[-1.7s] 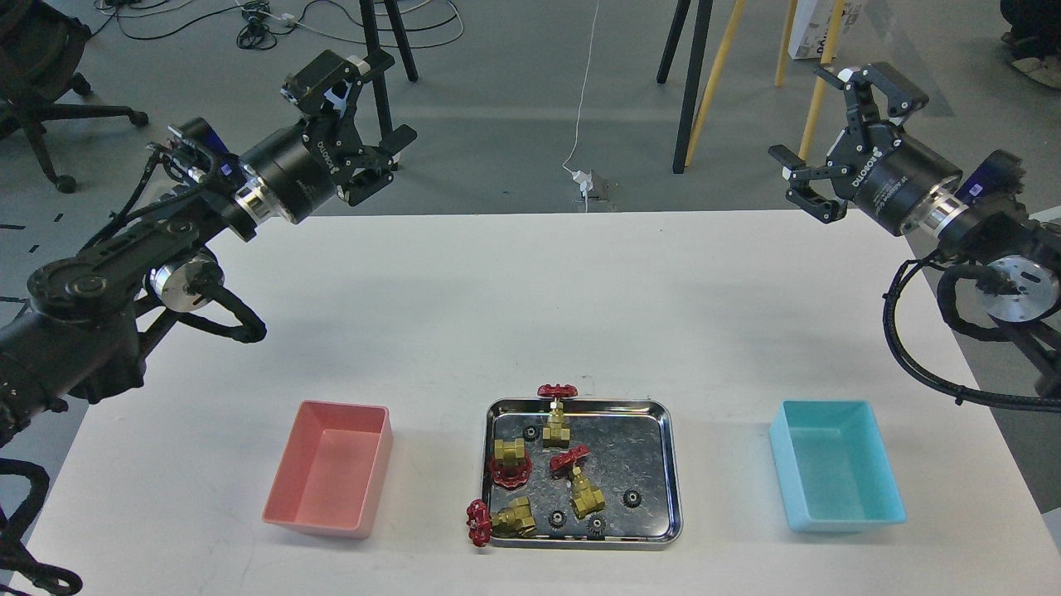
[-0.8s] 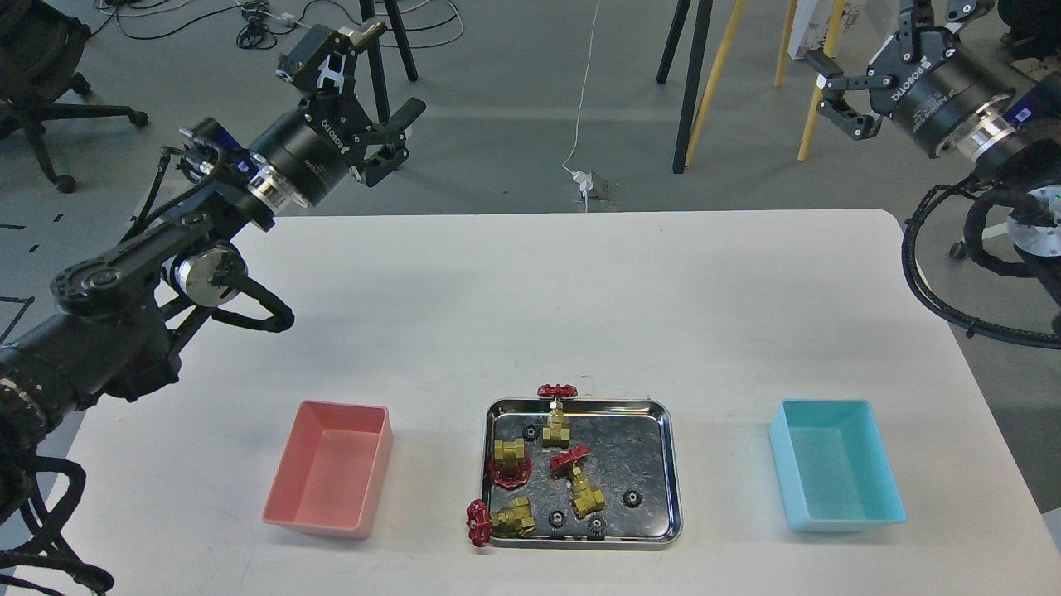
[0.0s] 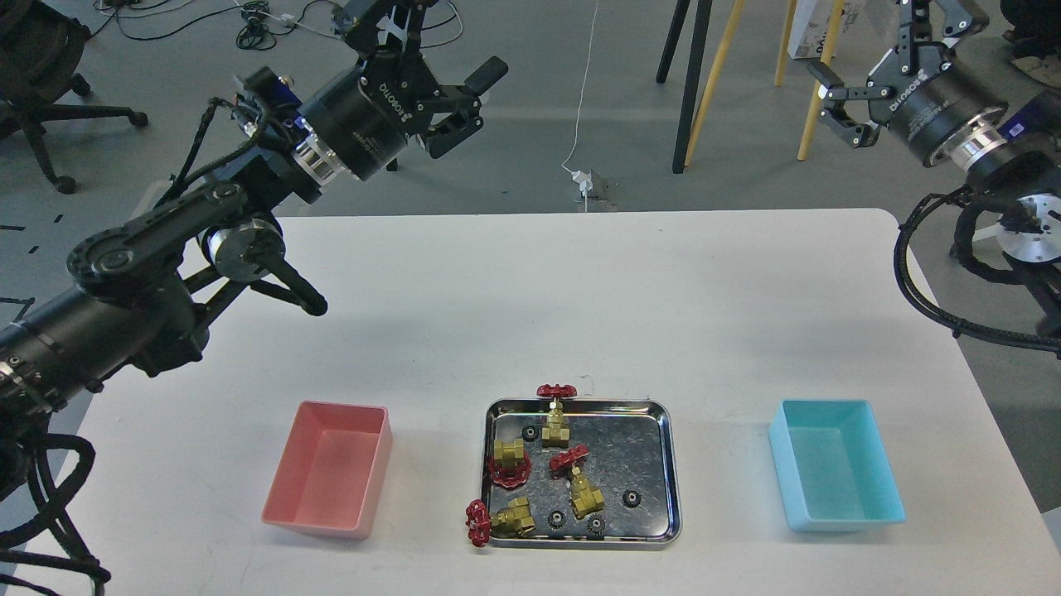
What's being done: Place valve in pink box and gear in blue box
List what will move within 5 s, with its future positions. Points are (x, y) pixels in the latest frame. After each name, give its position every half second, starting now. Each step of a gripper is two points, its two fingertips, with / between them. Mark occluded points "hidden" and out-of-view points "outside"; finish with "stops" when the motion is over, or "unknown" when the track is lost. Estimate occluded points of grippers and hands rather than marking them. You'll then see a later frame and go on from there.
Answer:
brass valve with red handwheel: (509, 464) (509, 464) (509, 464) (509, 464) (509, 464) (509, 464) (509, 464) (511, 465) (513, 465) (477, 416) (392, 413)
robot's left gripper: (466, 2)/(503, 87) (600, 131)/(564, 177) (605, 445)/(561, 390) (591, 440)/(561, 376) (509, 471)/(485, 410) (513, 476)/(489, 422) (517, 471)/(502, 437) (509, 462)/(502, 447) (510, 459)/(508, 453) (486, 410)/(483, 406) (373, 390)/(370, 386)
robot's right gripper: outside/(813, 62) outside outside/(822, 8) outside/(798, 24) outside/(783, 46) outside/(767, 58) outside/(759, 69) outside/(758, 70) outside/(757, 71) outside/(736, 64) outside

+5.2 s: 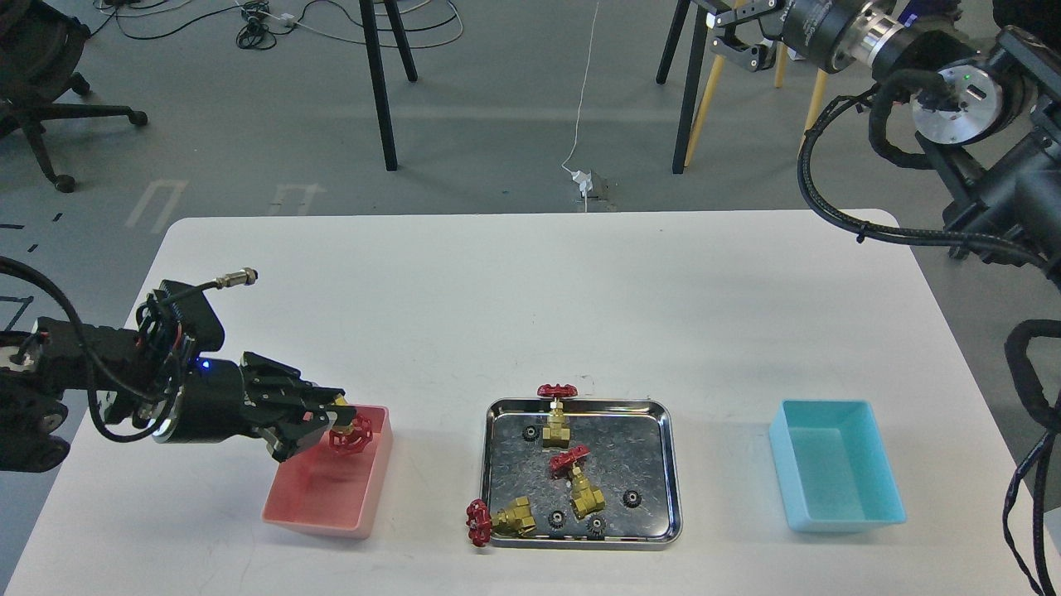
brass valve with red handwheel: (347, 425) (342, 449) stops
small black gear: (632, 498) (632, 498) (632, 498) (632, 498) (632, 498) (632, 498) hidden hidden hidden hidden (643, 460)
robot's left gripper: (338, 417)/(336, 413) (329, 443)/(327, 440) (333, 456)/(318, 436) (329, 439)/(306, 414) (417, 220)/(393, 228) (551, 86)/(557, 139) (539, 109)/(548, 161) (522, 131)/(533, 182) (519, 138)/(531, 189) stops
robot's right gripper: outside outside/(687, 10) outside/(693, 19) outside/(688, 41) (599, 211)/(648, 239) (638, 464)/(670, 409) (638, 512)/(651, 468) (628, 520)/(639, 478) (627, 513)/(637, 477) (628, 505)/(634, 484) (628, 498)/(628, 496)

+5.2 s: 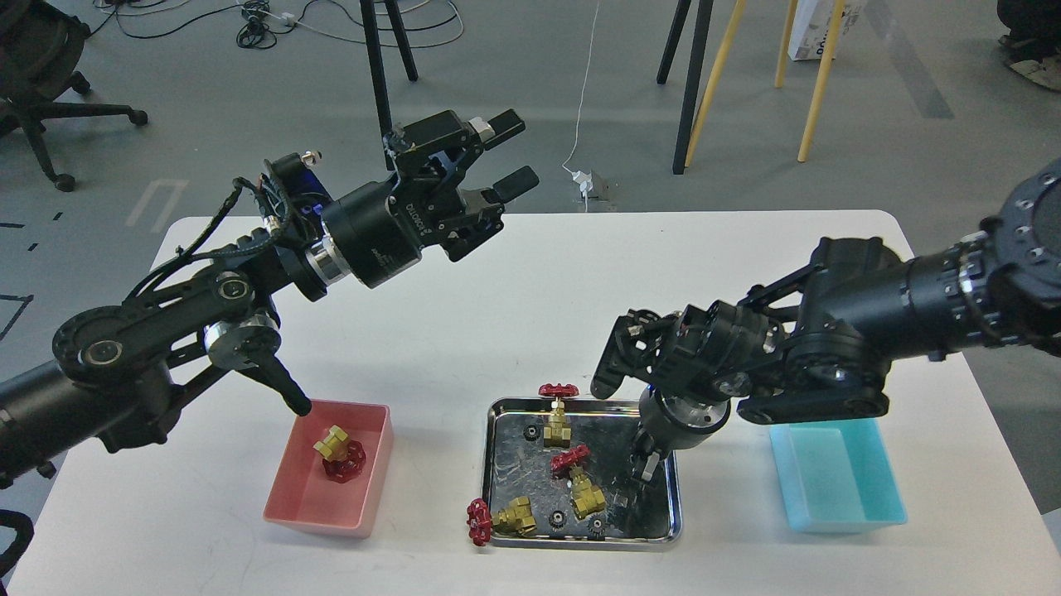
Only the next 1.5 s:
small black gear: (643, 460) (717, 420) (773, 430) (796, 434)
robot's left gripper: (522, 147)/(533, 197) (560, 159)/(571, 210) (576, 165)/(584, 214) (492, 76)/(503, 130)
robot's right gripper: (631, 459)/(632, 457) (819, 393)/(821, 391) (801, 424)/(840, 393) (707, 138)/(741, 183)

